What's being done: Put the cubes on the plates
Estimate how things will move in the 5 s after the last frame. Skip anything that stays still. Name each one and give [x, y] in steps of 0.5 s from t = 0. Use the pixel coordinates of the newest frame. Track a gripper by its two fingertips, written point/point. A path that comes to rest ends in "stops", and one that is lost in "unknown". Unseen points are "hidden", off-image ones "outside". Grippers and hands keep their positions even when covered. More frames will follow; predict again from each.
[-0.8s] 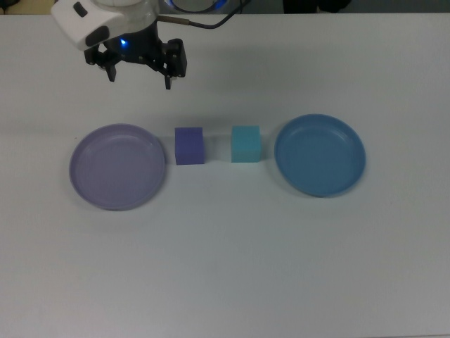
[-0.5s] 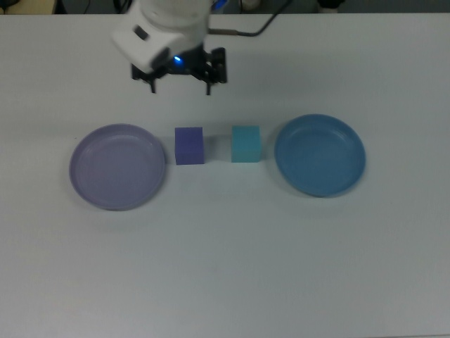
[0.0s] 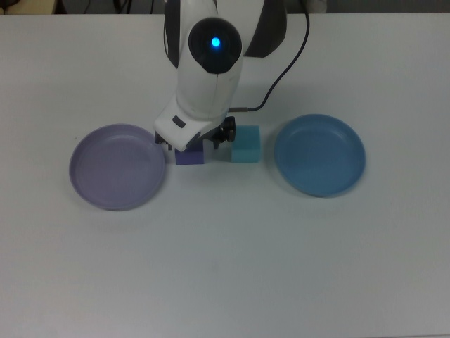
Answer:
purple cube: [190, 146] [189, 146] [185, 148] [163, 157] [110, 165] [103, 170] stops
light blue cube: [246, 144] [246, 144] [246, 144] [246, 144] [246, 144] [246, 144] [246, 144] [246, 144] [248, 146] [270, 133] [292, 139]
gripper: [173, 146]/[215, 146] [167, 148]/[206, 148] [177, 149]/[202, 150] [144, 152]/[172, 156] [100, 155]/[135, 162] [152, 150]/[195, 152] [242, 140]/[281, 133] [231, 141]/[270, 136] [233, 139]/[263, 136] [239, 117]/[265, 115] [294, 132]/[317, 129]

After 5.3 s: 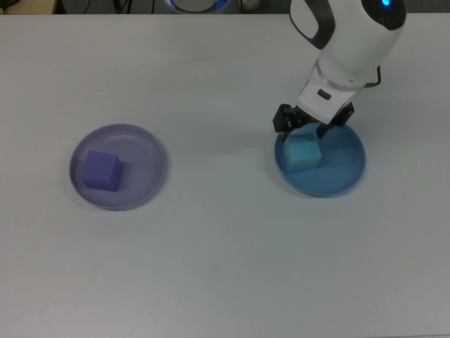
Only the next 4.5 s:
gripper: [285, 138]/[318, 135] [266, 96]/[311, 97] [192, 57]/[241, 65] [175, 42]/[227, 51] [180, 43]/[231, 51] [182, 47]/[233, 53] [201, 45]/[252, 48] [199, 45]/[250, 49] [203, 46]/[254, 49] [220, 44]/[271, 45]

